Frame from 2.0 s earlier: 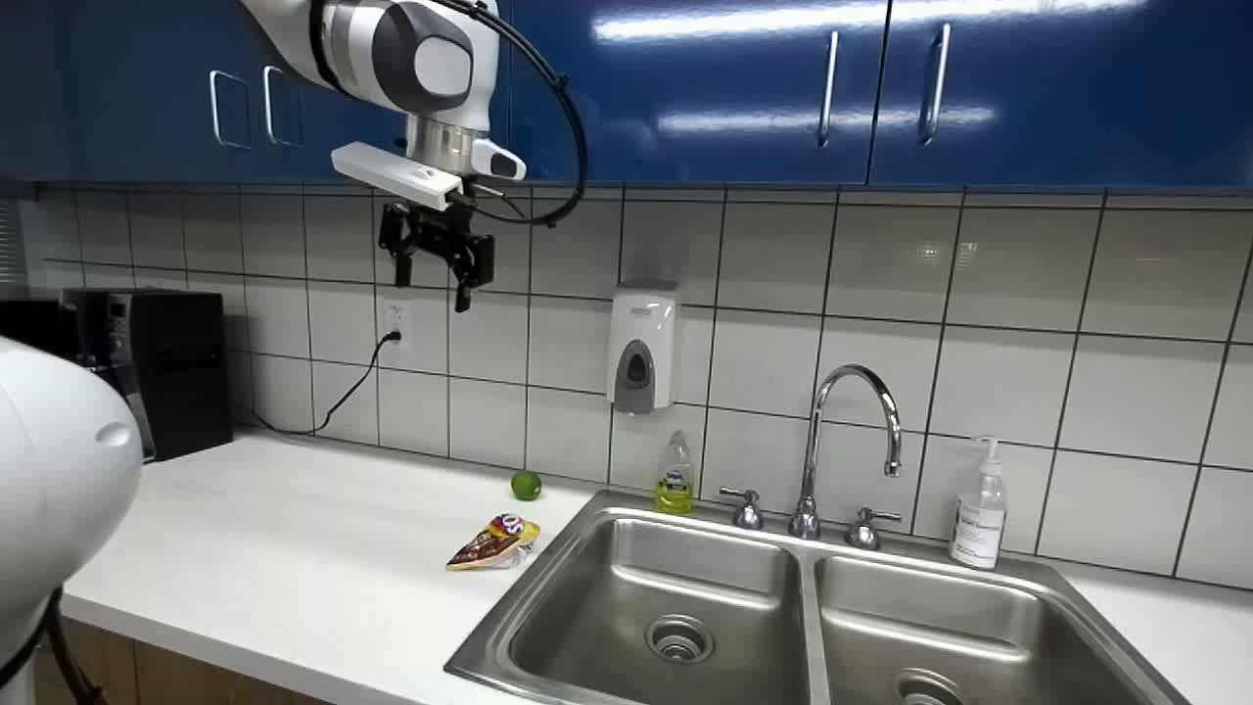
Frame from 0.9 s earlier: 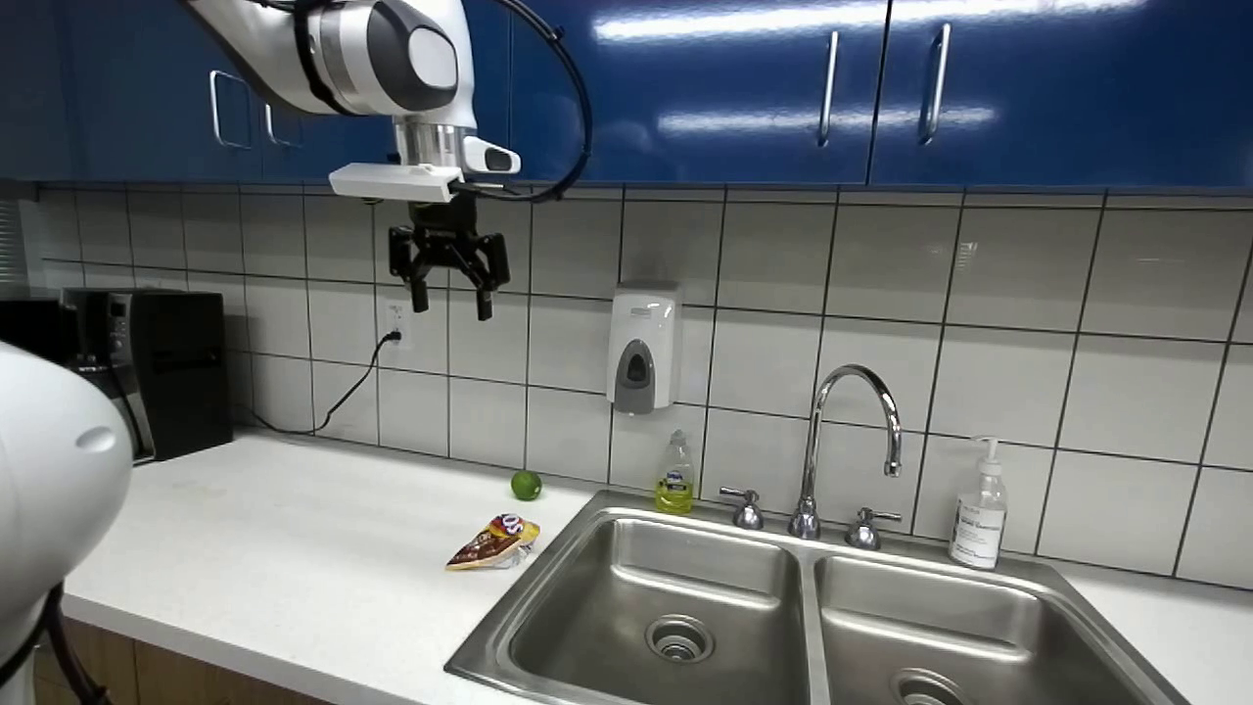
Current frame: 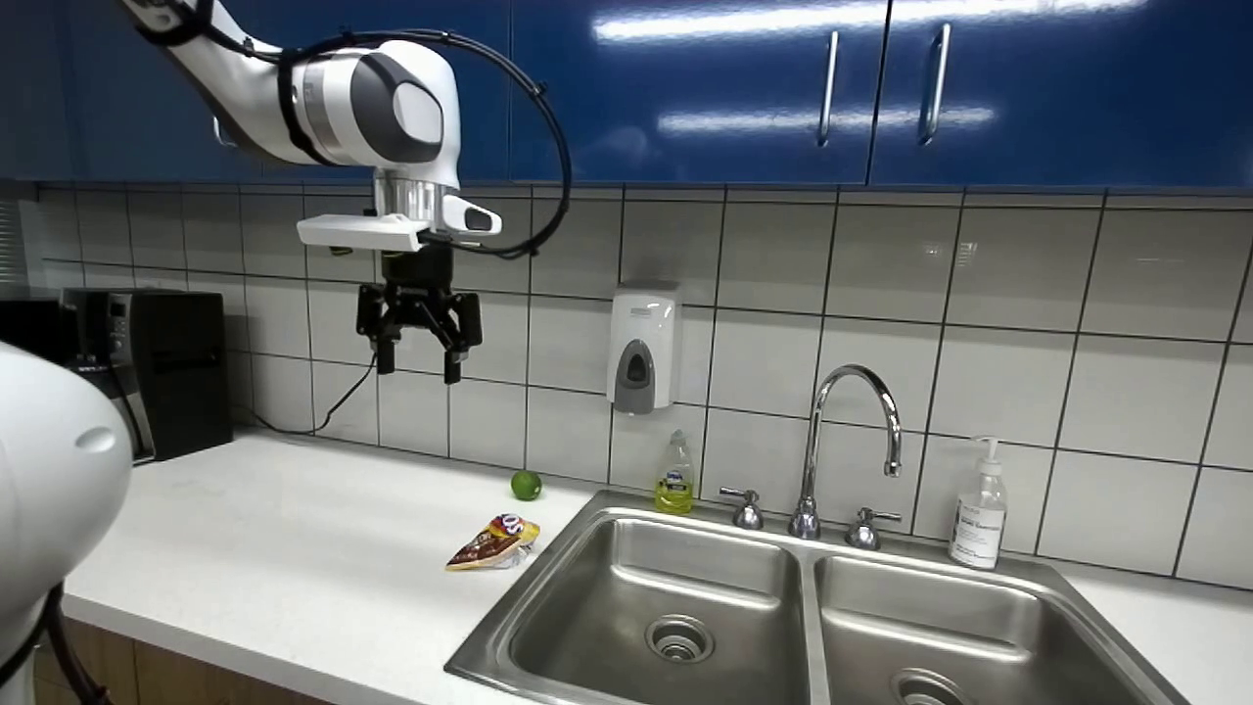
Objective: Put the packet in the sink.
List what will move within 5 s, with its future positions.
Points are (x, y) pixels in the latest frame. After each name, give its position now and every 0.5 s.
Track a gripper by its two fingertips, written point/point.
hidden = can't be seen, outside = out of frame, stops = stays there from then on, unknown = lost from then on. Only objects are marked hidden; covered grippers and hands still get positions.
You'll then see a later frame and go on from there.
gripper: (453, 381)/(389, 374) (442, 425)/(378, 417) (438, 460)/(376, 453) (453, 480)/(394, 473) (475, 487)/(420, 480) (497, 506)/(445, 499) (516, 515)/(466, 508) (523, 524)/(474, 516) (526, 529)/(476, 521) (517, 535)/(484, 529) (499, 540)/(495, 539)

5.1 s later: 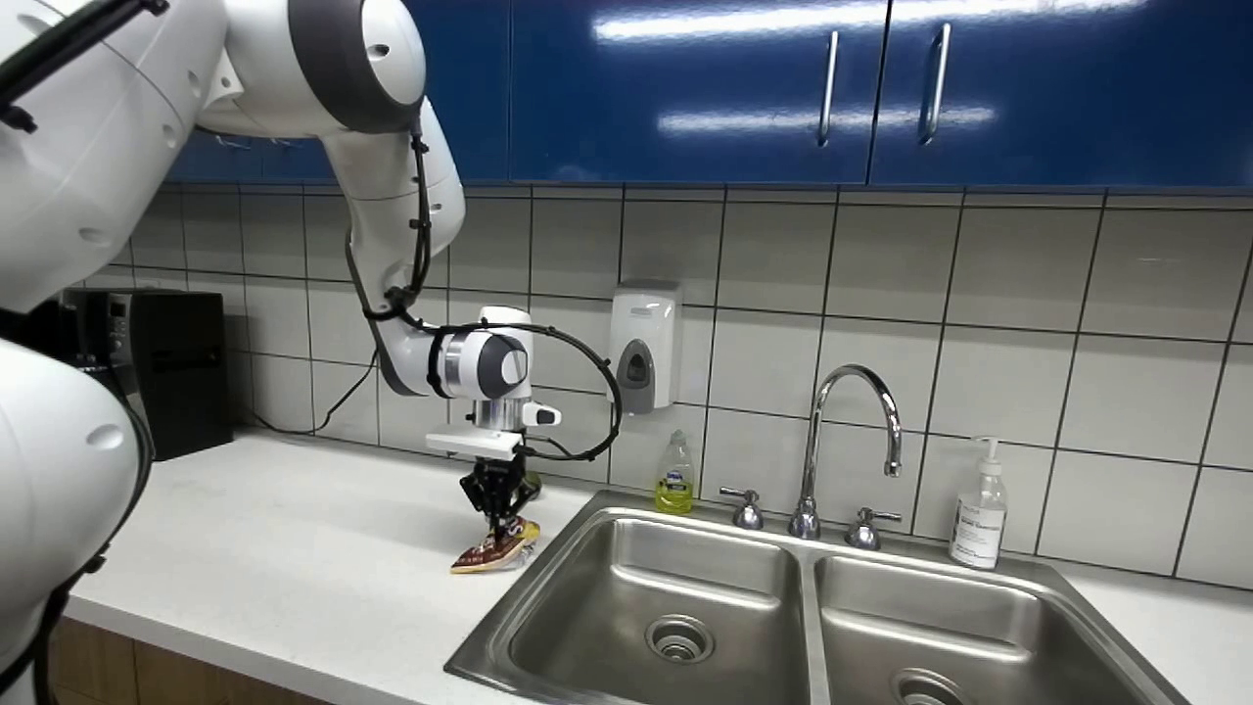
brown and yellow snack packet: (497, 546) (497, 546) (493, 541) (496, 528) (509, 509) (537, 511) (583, 521) (626, 544) (650, 589) (653, 632) (646, 662)
gripper: (497, 539)/(496, 539) (496, 540)/(496, 540) (492, 532)/(492, 532) (494, 515)/(493, 515) (505, 500)/(504, 500) (531, 500)/(531, 500) (583, 509)/(583, 509) (636, 528)/(636, 528) (656, 575)/(656, 575) (654, 622)/(654, 622) (648, 647)/(648, 646)

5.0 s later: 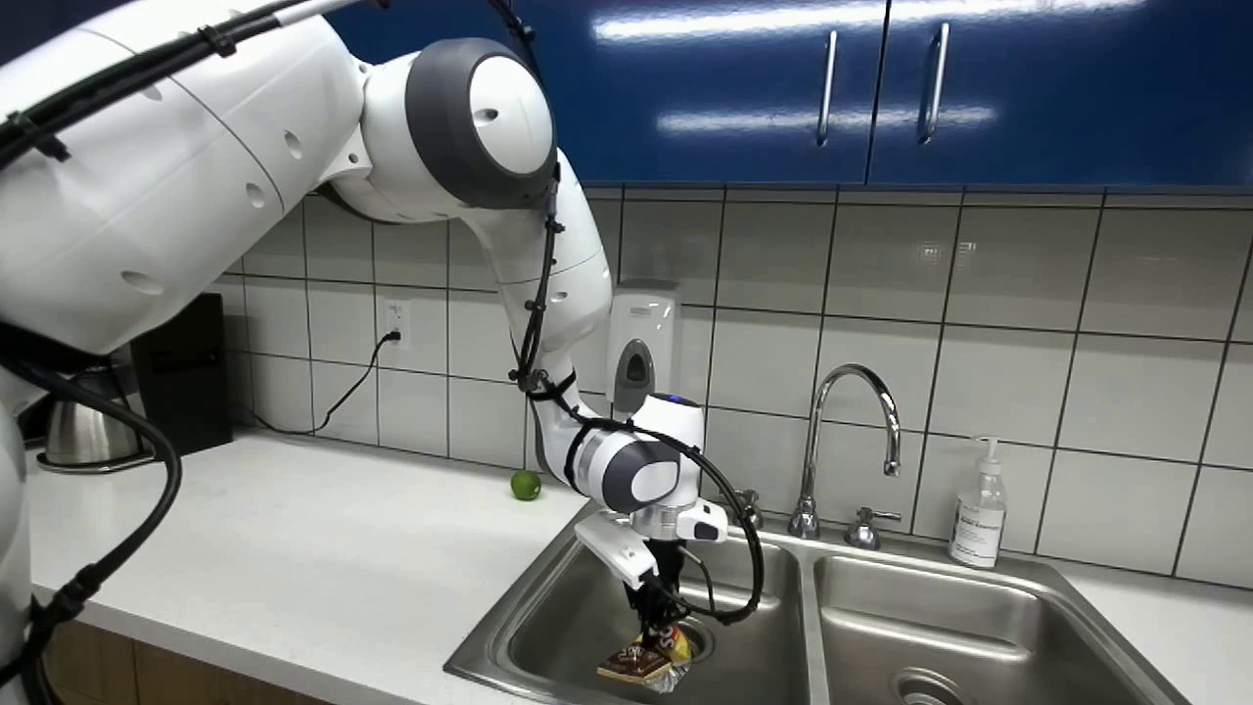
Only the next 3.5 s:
gripper: (648, 647)/(648, 646) (643, 661)/(643, 660) (655, 661)/(632, 641) (670, 616)/(629, 585) (651, 583)/(607, 557) (634, 563)/(584, 541) (606, 556)/(551, 535) (566, 546)/(508, 522)

